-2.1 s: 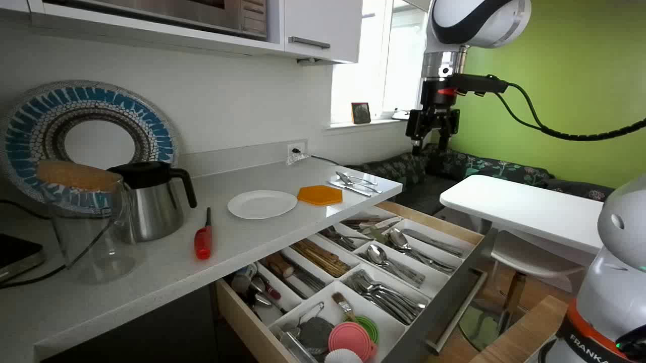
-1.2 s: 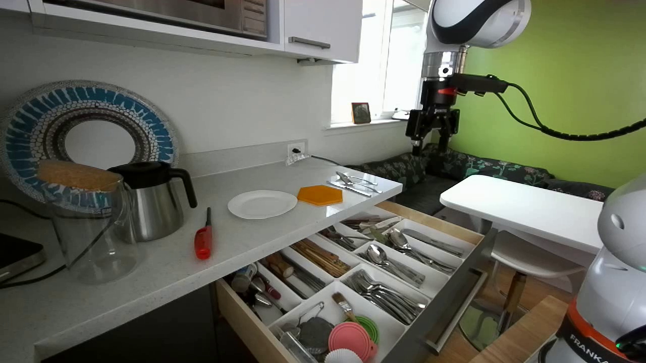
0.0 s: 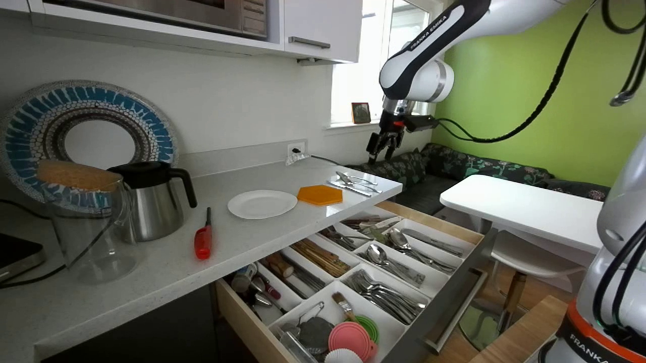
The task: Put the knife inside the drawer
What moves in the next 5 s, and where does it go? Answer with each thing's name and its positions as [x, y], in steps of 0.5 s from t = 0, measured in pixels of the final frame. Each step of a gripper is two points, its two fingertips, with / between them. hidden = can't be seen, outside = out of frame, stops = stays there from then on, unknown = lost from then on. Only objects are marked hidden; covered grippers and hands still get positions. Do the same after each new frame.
silver table knife: [349, 189] [349, 189] [349, 189] [349, 189] [349, 189] [349, 189] [350, 189] [352, 189] [356, 186] [377, 183] [418, 186]
gripper: [387, 160]/[372, 166] [381, 169]/[366, 174] [380, 168]/[365, 172] [375, 178]/[360, 183] [368, 184]/[355, 189] [363, 189]/[353, 193] [359, 190]/[354, 192] [359, 191]/[357, 192] [360, 188]/[358, 189] [376, 185]/[375, 185] [417, 187]/[416, 187]

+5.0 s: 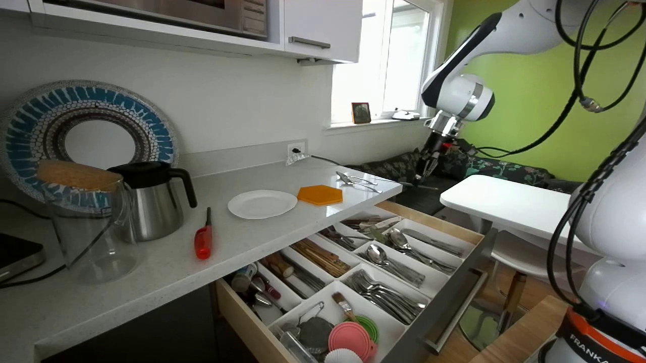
silver table knife: [418, 186] [453, 204] [458, 210] [457, 217] [454, 228] [449, 236] [443, 243] [440, 244] stops
gripper: [417, 187]/[416, 187] [453, 206]/[451, 205] [457, 213]/[455, 213] [456, 220]/[454, 220] [453, 229]/[451, 229] [447, 237]/[445, 237] [441, 243]/[440, 243] [436, 245]/[433, 245] [433, 226]/[425, 229] [449, 205]/[439, 209] [462, 193]/[449, 198]

